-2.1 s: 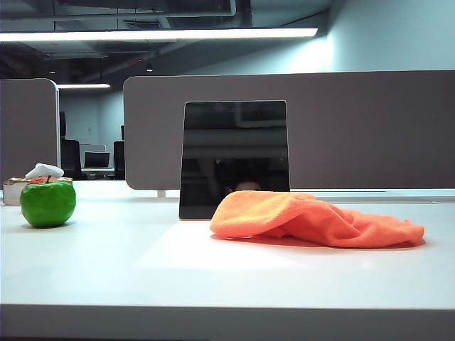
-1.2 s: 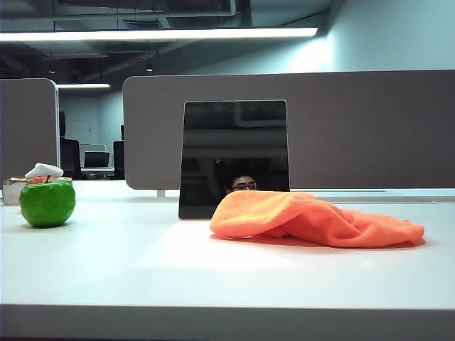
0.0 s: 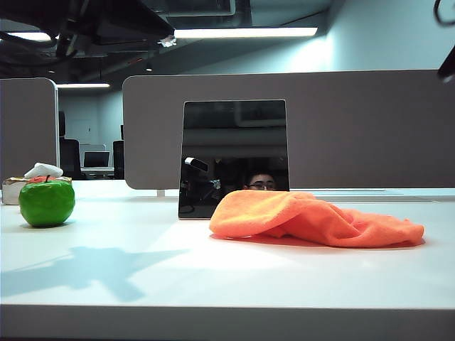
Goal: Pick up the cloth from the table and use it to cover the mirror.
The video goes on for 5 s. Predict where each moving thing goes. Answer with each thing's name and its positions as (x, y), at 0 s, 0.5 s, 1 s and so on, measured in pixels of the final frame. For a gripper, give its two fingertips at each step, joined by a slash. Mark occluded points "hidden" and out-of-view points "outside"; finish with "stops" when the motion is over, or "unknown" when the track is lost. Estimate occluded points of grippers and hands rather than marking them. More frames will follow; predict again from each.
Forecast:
robot's left gripper: (171, 33)/(172, 32) (167, 60)/(171, 56) (173, 121)/(185, 117) (172, 121)/(188, 116) (199, 137)/(221, 135) (209, 162)/(230, 164) (226, 167)/(245, 170) (217, 186)/(233, 190) (223, 182)/(239, 186) (229, 189)/(245, 193) (232, 201)/(247, 204)
robot's right gripper: (435, 79)/(436, 79) (415, 109)/(419, 110) (402, 103)/(423, 110) (420, 141)/(442, 137) (408, 147)/(427, 145) (394, 148)/(411, 148) (393, 149)/(409, 150) (392, 148)/(408, 150) (389, 145)/(404, 148) stops

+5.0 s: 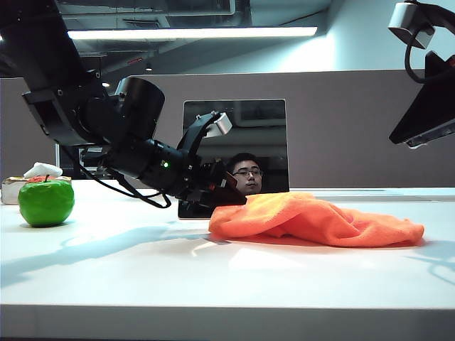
orange cloth: (307, 221) (307, 222) (305, 223) (302, 223) (298, 223) (275, 207) (249, 193) (236, 190) (215, 153) (200, 129) (205, 105)
robot's left gripper: (232, 200)/(247, 204) (237, 207)/(247, 207) (232, 212)/(243, 212) (214, 208)/(228, 208) (209, 217)/(224, 215) (212, 216)/(217, 215) (211, 113)/(212, 112) (207, 124)/(208, 123) (199, 27)/(200, 26) outside outside
robot's right gripper: (387, 144)/(402, 147) (387, 143)/(402, 147) (387, 143)/(402, 147) (387, 143)/(402, 147) (387, 143)/(402, 147) (387, 143)/(402, 147) (375, 126)/(390, 127) (361, 135)/(376, 135) (290, 111)/(303, 117) (237, 68)/(252, 82) (230, 60)/(250, 69)

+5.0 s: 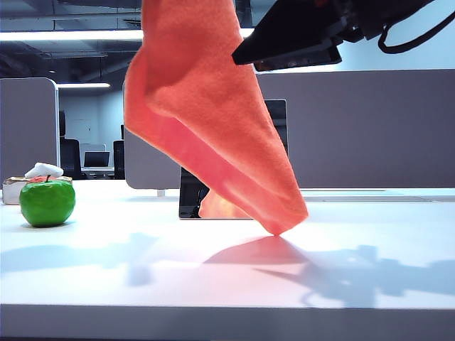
orange cloth: (207, 105) (188, 103) (205, 99) (204, 90) (194, 100) (179, 92) (165, 78) (187, 76) (237, 82) (274, 97) (271, 91)
robot's right gripper: (229, 62)/(249, 71) (214, 39)/(238, 55) (172, 35)/(204, 54) (214, 62)/(246, 71) (275, 80)/(304, 83) (269, 72)/(290, 88) (268, 49)/(272, 85) (264, 48)/(269, 77) (259, 52)/(263, 81) (233, 36)/(234, 77) (222, 26)/(223, 72)

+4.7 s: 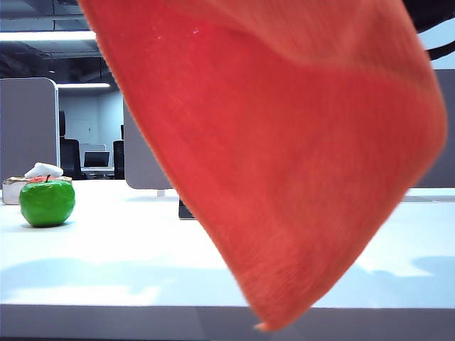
orange cloth: (269, 94) (272, 89) (250, 73) (210, 53) (183, 23) (185, 42) (213, 105) (237, 104) (254, 97) (254, 98) (229, 121)
robot's right gripper: (227, 32)/(228, 75) (218, 22)/(218, 70) (211, 15)/(211, 66) (205, 8)/(205, 63) outside/(206, 5) outside (195, 45)/(229, 70) (277, 89)/(304, 93) (298, 94)/(325, 95) (332, 105)/(366, 97) (364, 108)/(407, 95)

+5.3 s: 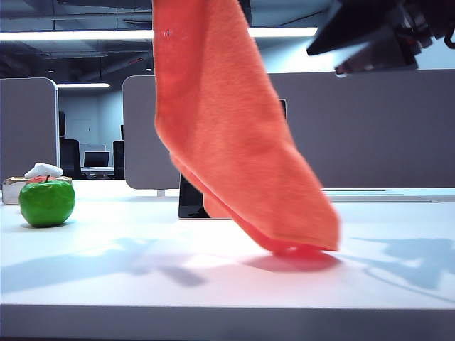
orange cloth: (232, 128) (211, 91) (220, 70) (218, 74) (232, 95) (300, 125) (317, 118) (297, 83) (297, 66) (291, 55) (280, 49)
robot's right gripper: (303, 55)/(330, 74) (261, 25)/(283, 59) (262, 151)/(274, 156) (269, 154)/(269, 154) (272, 108)/(273, 109) (296, 48)/(296, 48) (301, 30)/(301, 31) outside outside outside outside

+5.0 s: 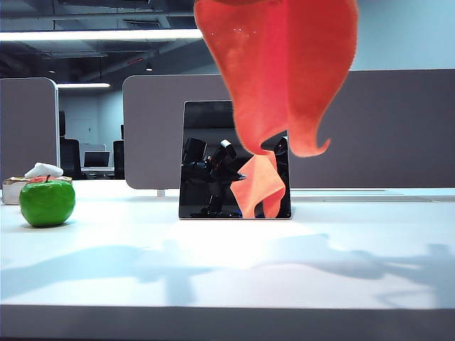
orange cloth: (281, 46) (272, 78) (264, 76) (253, 67) (243, 48) (238, 38) (238, 32) (241, 34) (235, 47) (214, 80) (205, 85)
robot's left gripper: outside outside outside outside outside outside outside outside outside outside (127, 2)/(128, 2)
robot's right gripper: outside outside (329, 13)/(330, 14) (299, 54)/(303, 56) (274, 48)/(282, 56) (267, 47)/(274, 59) (272, 66)/(279, 78) (274, 70)/(277, 74) (280, 54)/(280, 54) outside outside

